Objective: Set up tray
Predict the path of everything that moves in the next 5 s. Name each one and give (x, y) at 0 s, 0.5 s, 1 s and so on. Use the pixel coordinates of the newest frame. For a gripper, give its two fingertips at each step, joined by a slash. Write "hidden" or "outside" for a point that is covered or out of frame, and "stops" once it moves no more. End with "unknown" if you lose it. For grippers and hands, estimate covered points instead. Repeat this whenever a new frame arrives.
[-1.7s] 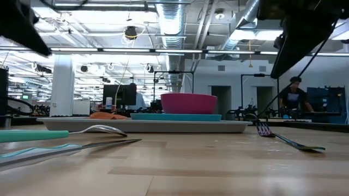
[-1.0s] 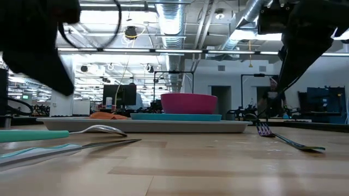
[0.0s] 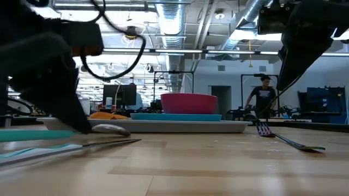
green-handled spoon: (64, 133) (66, 132) (62, 97) (80, 81) (91, 98) hidden hidden hidden hidden hidden hidden
robot's left gripper: (87, 129)/(88, 131) (90, 142)/(91, 145) (103, 109)/(103, 109) (98, 73)/(98, 73) (103, 98)/(103, 98) (89, 109)/(91, 110) (101, 105)/(104, 108) (103, 74)/(104, 77) (93, 41)/(96, 41) (107, 45)/(110, 43) (150, 2)/outside
robot's right gripper: (282, 87)/(280, 89) (279, 86)/(278, 88) (277, 84)/(275, 87) (276, 83)/(275, 86) (275, 81)/(274, 85) (275, 81)/(274, 85) (270, 81)/(268, 83) (298, 112)/(297, 112) (272, 105)/(271, 105) (278, 130)/(277, 127) (282, 115)/(281, 113)

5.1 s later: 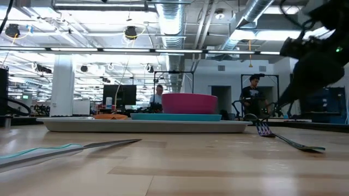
iridescent metal fork: (289, 139) (289, 139) (289, 139) (289, 139) (291, 140) (298, 142) (301, 139) (299, 133) (298, 130) (297, 124) (298, 118)
robot's left gripper: outside (172, 26)/(172, 22) (172, 45)/(174, 42) (171, 44)/(172, 41) (168, 38)/(169, 34) (168, 38)/(169, 34) (176, 50)/(177, 44) (248, 76)/(253, 64) (260, 103)/(270, 83) (257, 111)/(268, 94) (255, 106)/(265, 90)
robot's right gripper: (278, 104)/(278, 104) (275, 83)/(272, 90) (270, 103)/(272, 110) (257, 121)/(261, 127) (249, 125)/(252, 131) (250, 127)/(250, 127) (246, 118)/(246, 118) (237, 102)/(237, 102) (234, 92)/(234, 92) (235, 74)/(235, 74) (230, 59)/(230, 59)

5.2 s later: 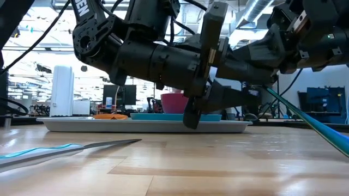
iridescent metal fork: (298, 115) (297, 108) (299, 100) (265, 82) (177, 52) (142, 58) (120, 73) (102, 86) (101, 93) (100, 98) hidden
robot's left gripper: (260, 96)/(270, 79) (274, 83)/(279, 74) (278, 73)/(279, 72) (281, 65)/(281, 65) (201, 23)/(201, 23) (134, 61)/(134, 61) (117, 64)/(117, 64) (113, 78)/(113, 78) (111, 84)/(111, 84) (105, 89)/(108, 88) (99, 92)/(103, 91)
robot's right gripper: (227, 58)/(227, 58) (227, 58)/(227, 58) (239, 47)/(237, 50) (251, 19)/(245, 30) outside outside outside outside/(260, 12) (253, 16)/(247, 25) (247, 21)/(242, 30) (243, 23)/(237, 32)

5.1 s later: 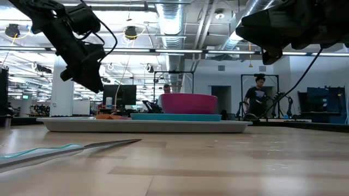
knife with white and teal handle: (67, 152) (67, 152) (67, 152) (67, 152) (67, 152) (67, 152) (67, 152) (67, 152) (68, 151) (71, 150) (74, 149)
robot's left gripper: (99, 92)/(103, 91) (103, 108)/(107, 108) (111, 124)/(115, 125) (113, 123)/(113, 123) (115, 110)/(115, 110) (105, 111)/(105, 111) (100, 116)/(103, 116) (120, 101)/(124, 99) (121, 43)/(125, 34) (54, 137)/(57, 133) (82, 148)/(87, 149)
robot's right gripper: (243, 23)/(237, 32) (243, 24)/(237, 32) (243, 27)/(238, 35) (243, 27)/(238, 36) (243, 28)/(238, 36) (245, 43)/(240, 49) (238, 49)/(234, 54) (238, 50)/(234, 55) (239, 54)/(235, 60) (247, 76)/(243, 81) (249, 79)/(245, 85)

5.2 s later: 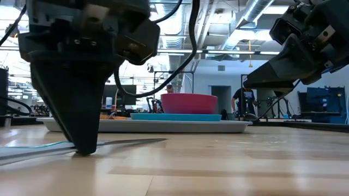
knife with white and teal handle: (75, 148) (83, 131) (90, 115) (98, 98) (108, 106) (119, 114) hidden hidden hidden hidden hidden
robot's left gripper: (79, 152)/(82, 153) (97, 141)/(97, 141) (99, 69)/(100, 69) (103, 94)/(104, 95) (113, 108)/(114, 109) (118, 113)/(119, 114) (120, 113)/(124, 115) (121, 113)/(124, 114) (111, 119)/(114, 121) (109, 113)/(113, 115) (112, 113)/(115, 115)
robot's right gripper: (249, 79)/(245, 85) (249, 79)/(245, 85) (249, 79)/(246, 85) (250, 81)/(246, 86) (250, 82)/(246, 86) (243, 89)/(240, 92) (246, 96)/(243, 98) (248, 100)/(245, 102) stops

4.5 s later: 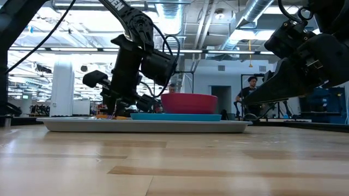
robot's left gripper: (109, 113)/(113, 115) (112, 113)/(115, 115) (107, 118)/(111, 119) (108, 120)/(111, 121) (105, 121)/(106, 121) (102, 114)/(103, 114) (106, 115)/(109, 117) (112, 79)/(116, 82) (116, 26)/(118, 27) (76, 54)/(76, 54) (67, 89)/(67, 89)
robot's right gripper: (248, 100)/(245, 102) (248, 100)/(245, 102) (248, 100)/(245, 102) (248, 101)/(245, 103) (248, 102)/(245, 104) (248, 102)/(246, 104) (248, 102)/(246, 104) (246, 102)/(244, 104) (232, 87)/(234, 87) (222, 104)/(222, 104) (225, 116)/(225, 116)

